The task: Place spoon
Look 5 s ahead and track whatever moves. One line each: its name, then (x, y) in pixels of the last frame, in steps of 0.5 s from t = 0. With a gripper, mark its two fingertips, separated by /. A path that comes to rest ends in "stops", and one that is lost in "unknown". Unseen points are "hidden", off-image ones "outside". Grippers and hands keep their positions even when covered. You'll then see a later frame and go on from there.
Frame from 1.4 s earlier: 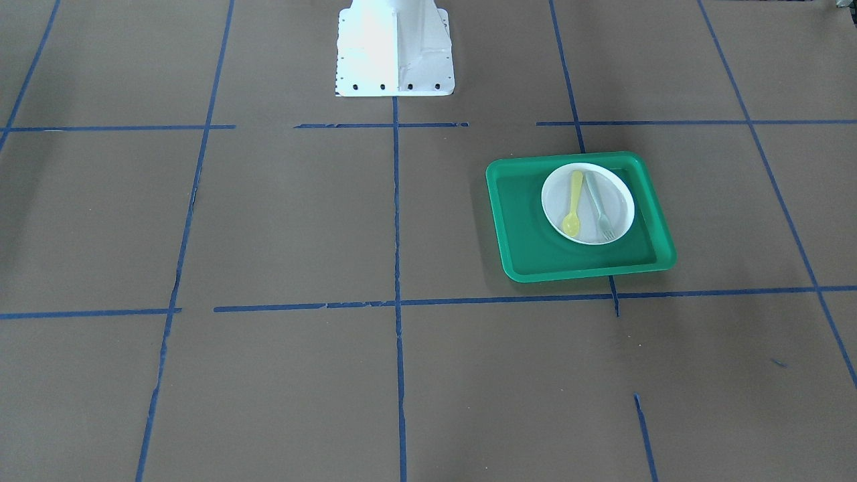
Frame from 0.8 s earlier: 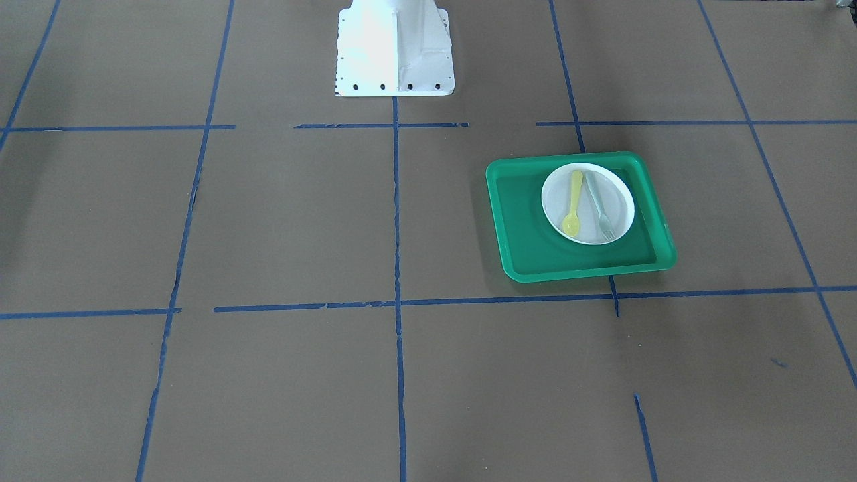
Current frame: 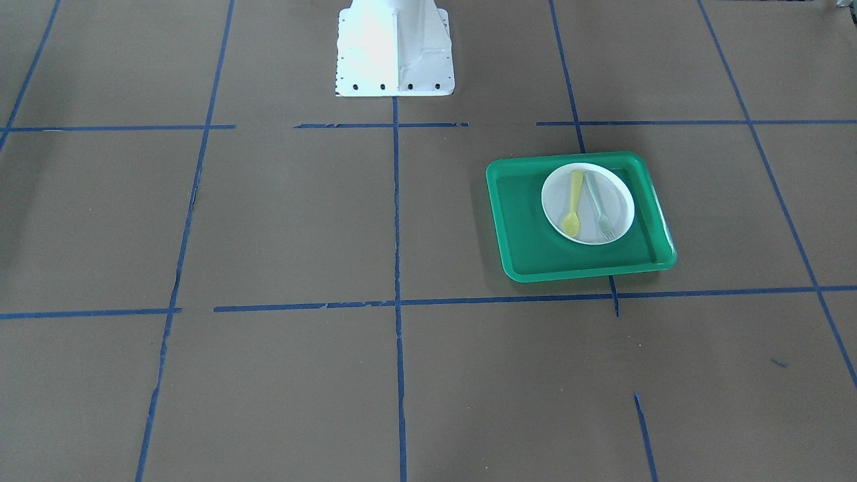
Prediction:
robot's left gripper: outside/(846, 158) (762, 162)/(713, 158) (659, 177)/(613, 179) (614, 199)/(573, 203) (594, 207)/(559, 211) (589, 209)/(558, 212) (587, 212)/(557, 214) (585, 214)/(555, 215) (585, 213)/(557, 215) (579, 214)/(562, 215) (575, 214)/(568, 215)

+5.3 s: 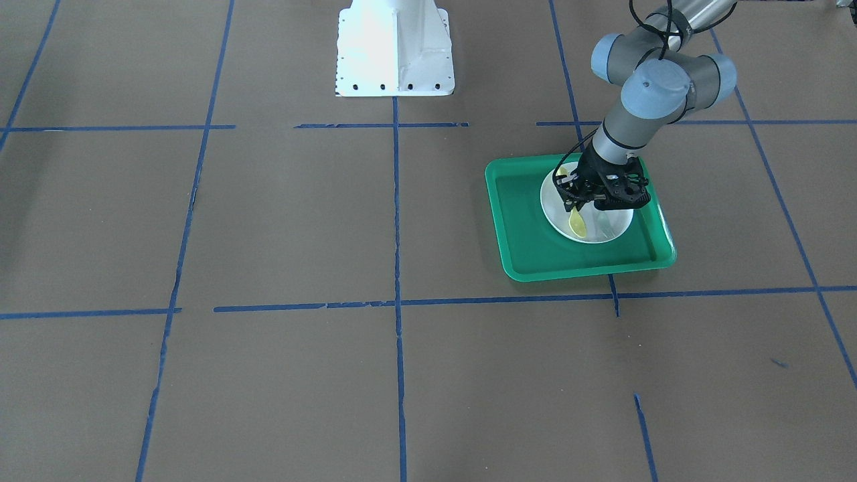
yellow plastic spoon: (572, 205) (581, 189) (574, 187) (556, 193) (539, 199) (532, 205) (525, 212) stops
robot's left gripper: (574, 213)/(567, 213) (584, 193)/(576, 193) (586, 188)/(578, 188) (553, 201)/(545, 201) (536, 211)/(529, 212) (528, 219)/(521, 220) (532, 219)/(516, 219) (545, 205)/(513, 206) (606, 205)/(554, 204) (721, 218)/(660, 209) outside

